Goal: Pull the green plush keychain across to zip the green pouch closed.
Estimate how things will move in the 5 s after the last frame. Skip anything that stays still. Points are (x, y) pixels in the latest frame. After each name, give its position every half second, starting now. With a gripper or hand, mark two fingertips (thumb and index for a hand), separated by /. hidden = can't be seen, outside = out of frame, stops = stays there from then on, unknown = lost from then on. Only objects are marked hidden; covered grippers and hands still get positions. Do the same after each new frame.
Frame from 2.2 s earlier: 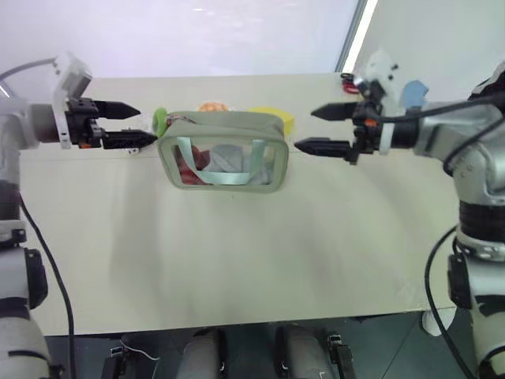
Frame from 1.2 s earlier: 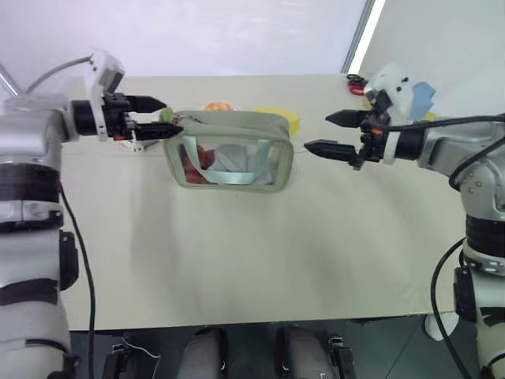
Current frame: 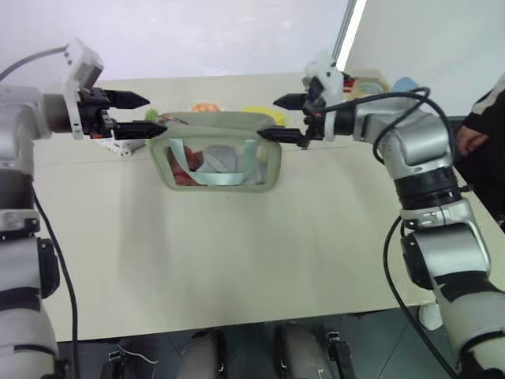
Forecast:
green zippered pouch: (216, 152) (216, 152) (220, 154) (233, 156) (245, 158) (235, 164) (231, 171) (235, 176) stops
green plush keychain: (153, 125) (152, 126) (157, 128) (170, 132) (180, 135) (169, 141) (162, 151) (163, 159) (165, 158) (167, 155) (176, 137)
left gripper: (151, 103)/(167, 129) (152, 107)/(170, 133) (157, 112)/(173, 139) (162, 110)/(177, 137) (166, 107)/(180, 135) (160, 107)/(175, 136) (156, 108)/(172, 136) (147, 108)/(165, 135) (141, 120)/(159, 144) (156, 141)/(166, 155) (171, 129)/(172, 132)
right gripper: (273, 103)/(256, 133) (253, 123)/(244, 140) (249, 135)/(245, 144) (247, 129)/(244, 146) (250, 128)/(245, 150) (243, 137)/(239, 150) (239, 143)/(236, 158) (255, 148)/(253, 172) (278, 155)/(275, 172) (277, 159)/(273, 167) (275, 158)/(271, 166)
human hand: (467, 152)/(459, 151) (479, 156)/(473, 159) (477, 153)/(472, 158) (477, 155)/(471, 159) (477, 156)/(471, 160) (467, 151)/(462, 155) (473, 154)/(466, 159) (495, 170)/(487, 172) (488, 168)/(481, 166) (463, 148)/(455, 149) (470, 152)/(463, 156)

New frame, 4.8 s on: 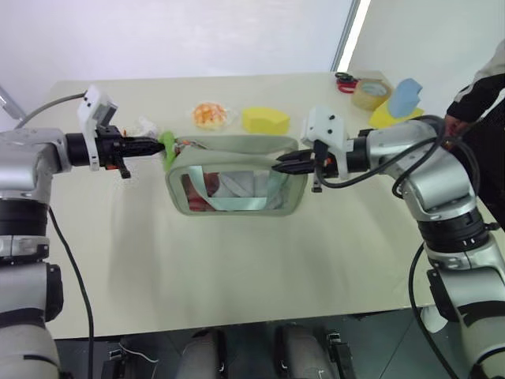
green zippered pouch: (236, 174) (236, 174) (234, 173) (236, 171) (235, 173) (238, 174) (243, 172) (246, 171) (249, 168) (253, 171) (253, 173)
green plush keychain: (168, 151) (188, 117) (211, 137) (218, 137) (218, 142) (222, 141) (232, 139) (241, 136) (325, 108) (324, 176) (323, 192)
left gripper: (164, 145)/(165, 148) (181, 105)/(181, 107) (212, 95)/(223, 123) (174, 145)/(183, 178) (183, 167)/(185, 171) (186, 166)/(189, 170) (191, 164)/(193, 167) (194, 162)/(197, 165) (196, 162)/(199, 165) (199, 163)/(201, 167) (200, 164)/(203, 168)
right gripper: (275, 159)/(271, 167) (275, 156)/(271, 164) (273, 152)/(269, 161) (274, 149)/(269, 157) (273, 150)/(268, 159) (264, 107)/(259, 134) (241, 112)/(237, 131) (238, 125)/(236, 132) (323, 96)/(320, 100) (328, 171)/(326, 175) (327, 190)/(326, 194)
human hand: (451, 144)/(444, 147) (497, 164)/(490, 170) (500, 172)/(495, 176) (484, 159)/(480, 164) (446, 144)/(437, 143) outside outside (488, 166)/(481, 168) outside (466, 152)/(461, 156) (456, 149)/(450, 150)

